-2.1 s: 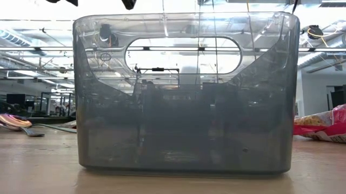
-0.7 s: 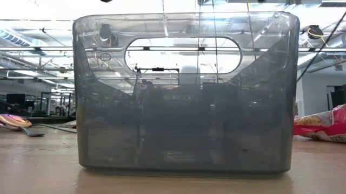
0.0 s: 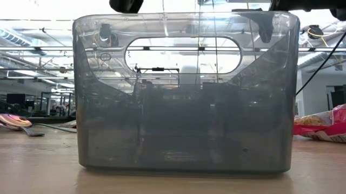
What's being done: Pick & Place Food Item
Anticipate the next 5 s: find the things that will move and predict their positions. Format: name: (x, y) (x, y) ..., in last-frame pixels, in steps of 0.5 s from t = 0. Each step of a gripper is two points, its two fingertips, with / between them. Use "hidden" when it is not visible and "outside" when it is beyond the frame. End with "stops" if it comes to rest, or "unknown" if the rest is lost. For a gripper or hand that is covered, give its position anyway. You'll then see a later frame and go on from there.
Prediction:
translucent gray plastic bin: (186, 94) (186, 94) (186, 94) (186, 94) (186, 94) (180, 93) (171, 92) (164, 92) (168, 94) stops
spoon with teal and white handle: hidden (158, 4) (148, 36) (144, 52) (141, 65) (145, 89) (148, 110) (151, 119) (149, 134) (149, 138) (149, 138)
robot's left gripper: outside (190, 32)/(190, 32) (175, 49)/(175, 49) (181, 59)/(182, 59) (180, 71)/(181, 70) (199, 90)/(199, 89) (188, 102)/(188, 102) (189, 105)/(190, 104) (195, 104)/(204, 98) (212, 53)/(223, 40) outside
robot's right gripper: outside/(234, 9) outside/(235, 10) outside/(235, 13) outside/(235, 15) outside/(235, 19) stops

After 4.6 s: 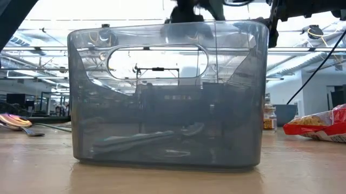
robot's left gripper: (208, 34)/(217, 19) outside outside outside outside (96, 59)/(97, 52) (65, 88)/(69, 82) (54, 111)/(60, 107) (57, 124)/(63, 120) (60, 129)/(66, 126) (63, 128)/(65, 127)
robot's right gripper: (235, 0)/(234, 22) outside/(234, 21) outside/(234, 21) (230, 9)/(231, 28) (225, 21)/(228, 37) (213, 40)/(218, 56) (204, 36)/(208, 52) (204, 32)/(205, 49) stops

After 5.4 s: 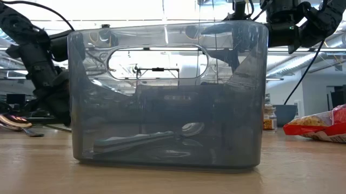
orange snack packet: (78, 123) (67, 99) (100, 78) (133, 57) (133, 57) (133, 57) (134, 56) (135, 55) (141, 56) (153, 59) (165, 62)
robot's left gripper: (72, 124)/(72, 123) (94, 97)/(94, 97) (124, 49)/(124, 49) (127, 36)/(127, 36) (129, 33)/(129, 33) (129, 32)/(129, 32) (131, 27)/(131, 27) (131, 28)/(131, 27) (130, 35)/(132, 31) (128, 45)/(131, 35) (128, 45)/(131, 34)
robot's right gripper: (204, 31)/(204, 49) (202, 13)/(201, 32) outside (153, 5)/(154, 8) (143, 20)/(146, 20) (146, 26)/(148, 26) (147, 26)/(148, 26) (148, 26)/(148, 26) (151, 15)/(151, 15) (165, 16)/(165, 16) (176, 34)/(176, 34)

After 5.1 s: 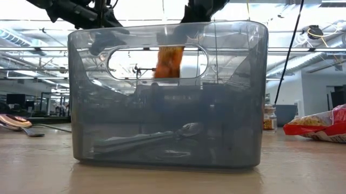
orange snack packet: (169, 63) (177, 83) (182, 94) (183, 98) stops
robot's left gripper: (128, 44)/(130, 33) (129, 40)/(130, 29) (129, 40)/(130, 28) (129, 41)/(130, 29) (129, 41)/(130, 29) (129, 40)/(130, 28) (129, 40)/(131, 28) (128, 42)/(130, 30) (122, 50)/(124, 39) (108, 60)/(110, 50) (76, 50)/(77, 39)
robot's right gripper: (177, 38)/(177, 38) (181, 61)/(181, 61) (187, 75)/(187, 75) (189, 79)/(189, 79) (188, 78)/(188, 78) (189, 85)/(189, 85) (188, 86)/(188, 86) (188, 87)/(189, 86) (188, 87)/(189, 86) (189, 71)/(191, 71) (189, 42)/(194, 47)

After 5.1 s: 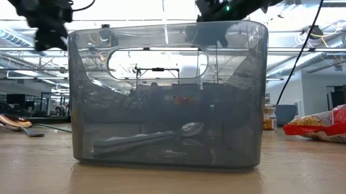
robot's left gripper: (68, 51)/(69, 40) (23, 64)/(27, 54) (26, 77)/(32, 70) (28, 92)/(36, 89) (6, 112)/(15, 108) (11, 114)/(22, 111) (30, 114)/(37, 110) (94, 98)/(96, 88) (72, 113)/(65, 108) (64, 116)/(52, 115) (57, 131)/(44, 132)
robot's right gripper: (187, 36)/(192, 42) (170, 3)/(173, 14) (156, 2)/(159, 15) outside/(158, 14) outside/(158, 13) (156, 2)/(158, 15) (156, 4)/(158, 17) (157, 8)/(159, 20) (157, 11)/(159, 22) stops

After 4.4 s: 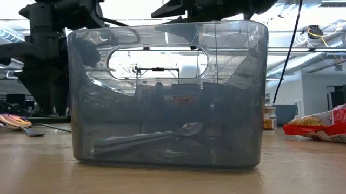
iridescent metal spoon: (34, 124) (34, 124) (34, 124) (35, 115) (36, 107) (39, 85) (51, 10) (54, 1) hidden (64, 0) (64, 0)
robot's left gripper: (64, 116)/(52, 115) (58, 128)/(45, 128) (60, 134)/(48, 135) (56, 134)/(55, 135) (57, 127)/(57, 127) (76, 83)/(75, 82) (98, 6)/(97, 4) outside outside outside outside
robot's right gripper: (157, 13)/(160, 23) (157, 13)/(160, 24) (157, 13)/(160, 24) (157, 13)/(160, 24) (157, 13)/(160, 24) outside/(159, 8) outside outside outside outside outside

